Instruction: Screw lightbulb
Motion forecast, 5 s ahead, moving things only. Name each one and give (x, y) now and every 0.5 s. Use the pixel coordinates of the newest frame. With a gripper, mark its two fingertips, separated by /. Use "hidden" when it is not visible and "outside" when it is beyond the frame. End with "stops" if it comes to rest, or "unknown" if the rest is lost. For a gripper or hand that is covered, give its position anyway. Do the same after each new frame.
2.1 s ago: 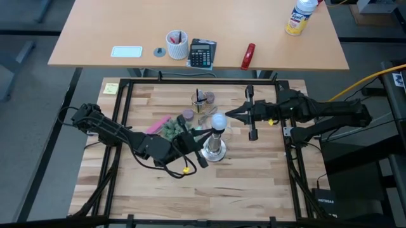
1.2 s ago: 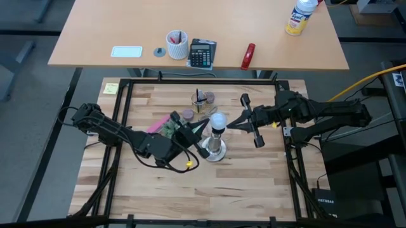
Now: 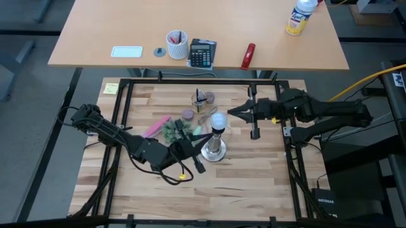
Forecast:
bundled gray lamp cord: (207, 116) (207, 116) (207, 116) (216, 118) (215, 119) (215, 119) (214, 119) (218, 120) (221, 121) (222, 122) (224, 122)
robot's left gripper: (213, 134)/(213, 134) (214, 127)/(214, 127) (210, 124)/(210, 124) (209, 118)/(209, 118) (203, 118)/(203, 118) (210, 134)/(210, 134) (211, 127)/(211, 127) (210, 123)/(210, 123) (209, 117)/(209, 117) (206, 111)/(206, 111) (208, 127)/(208, 127)
robot's right gripper: (228, 111)/(228, 111) (224, 114)/(224, 114) (226, 121)/(226, 121) (227, 128)/(227, 128) (235, 119)/(235, 119) (227, 113)/(227, 113) (225, 118)/(225, 118) (225, 119)/(225, 119) (227, 126)/(227, 126) (230, 132)/(230, 132) (236, 125)/(236, 125)

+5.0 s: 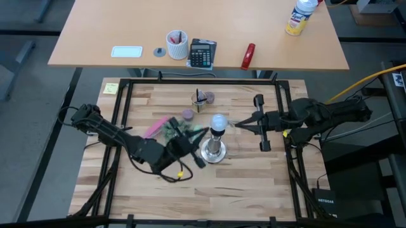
bundled gray lamp cord: (224, 122) (224, 122) (225, 122) (231, 123) stops
robot's left gripper: (208, 127)/(208, 127) (215, 137)/(215, 137) (215, 129)/(215, 129) (214, 133)/(214, 133) (209, 119)/(209, 119) (209, 113)/(209, 113) (211, 119)/(211, 119) (212, 125)/(212, 125) (212, 128)/(212, 128) (209, 119)/(209, 119) (211, 114)/(211, 114)
robot's right gripper: (236, 125)/(236, 125) (229, 116)/(229, 116) (226, 121)/(226, 121) (229, 128)/(229, 128) (229, 137)/(229, 137) (225, 128)/(225, 128) (225, 126)/(225, 126) (225, 119)/(225, 119) (227, 114)/(227, 114) (234, 123)/(234, 123) (228, 126)/(228, 126)

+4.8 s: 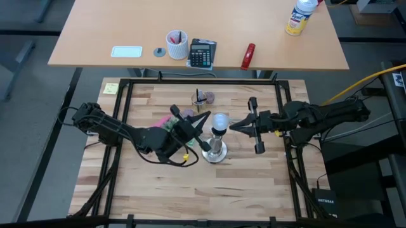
robot's left gripper: (210, 113)/(210, 113) (213, 117)/(213, 117) (214, 125)/(214, 125) (211, 137)/(211, 137) (198, 122)/(198, 122) (199, 110)/(199, 110) (208, 109)/(208, 109) (211, 112)/(211, 112) (216, 115)/(216, 115) (215, 120)/(215, 120) (214, 128)/(214, 128)
robot's right gripper: (230, 127)/(230, 127) (228, 124)/(228, 124) (228, 120)/(228, 120) (228, 120)/(228, 120) (235, 121)/(235, 121) (233, 122)/(233, 122) (229, 127)/(229, 127) (229, 128)/(229, 128) (229, 124)/(229, 124) (229, 122)/(229, 122) (229, 115)/(229, 115)

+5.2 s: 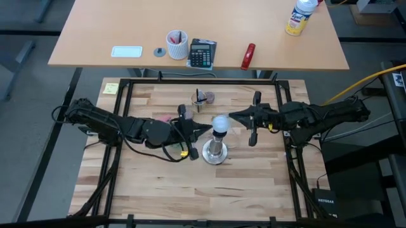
robot's left gripper: (212, 126)/(212, 126) (208, 114)/(208, 114) (212, 121)/(212, 121) (213, 124)/(213, 124) (214, 132)/(214, 132) (204, 122)/(204, 122) (212, 114)/(212, 114) (216, 117)/(216, 117) (215, 122)/(215, 122) (214, 123)/(214, 123) (212, 119)/(212, 119)
robot's right gripper: (230, 114)/(230, 114) (232, 132)/(232, 132) (230, 129)/(230, 129) (229, 124)/(229, 124) (231, 118)/(231, 118) (237, 132)/(237, 132) (229, 131)/(229, 131) (227, 127)/(227, 127) (228, 124)/(228, 124) (229, 122)/(229, 122) (237, 128)/(237, 128)

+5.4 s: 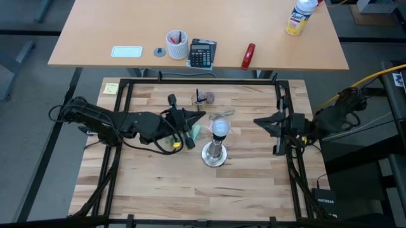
robot's left gripper: (206, 112)/(206, 112) (210, 120)/(210, 120) (206, 119)/(206, 119) (206, 117)/(206, 117) (207, 116)/(207, 116) (210, 116)/(210, 116) (210, 116)/(210, 116) (210, 113)/(210, 113) (210, 114)/(210, 114) (211, 115)/(211, 115) (211, 120)/(211, 120)
robot's right gripper: (254, 121)/(254, 121) (244, 136)/(244, 136) (244, 138)/(244, 138) (238, 141)/(238, 141) (230, 139)/(230, 139) (230, 139)/(230, 139) (230, 138)/(230, 138) (230, 138)/(230, 138) (231, 137)/(231, 137) (229, 135)/(229, 135) (225, 132)/(225, 132)

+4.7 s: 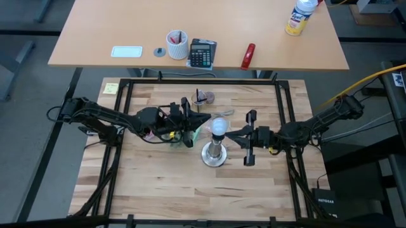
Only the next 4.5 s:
bundled gray lamp cord: (221, 115) (221, 115) (221, 115) (221, 115) (221, 115) (221, 115) (215, 111) (208, 108) stops
robot's left gripper: (211, 116)/(211, 116) (211, 124)/(211, 124) (210, 129)/(210, 129) (209, 103)/(209, 103) (213, 116)/(213, 116) (214, 122)/(214, 123) (213, 126)/(213, 126) (212, 135)/(212, 135) (211, 126)/(211, 126) (217, 121)/(217, 121)
robot's right gripper: (225, 133)/(225, 133) (225, 131)/(225, 131) (226, 130)/(226, 130) (228, 138)/(228, 138) (228, 138)/(228, 138) (228, 133)/(228, 133) (227, 130)/(227, 130) (227, 123)/(227, 123) (236, 124)/(236, 124) (231, 139)/(231, 139)

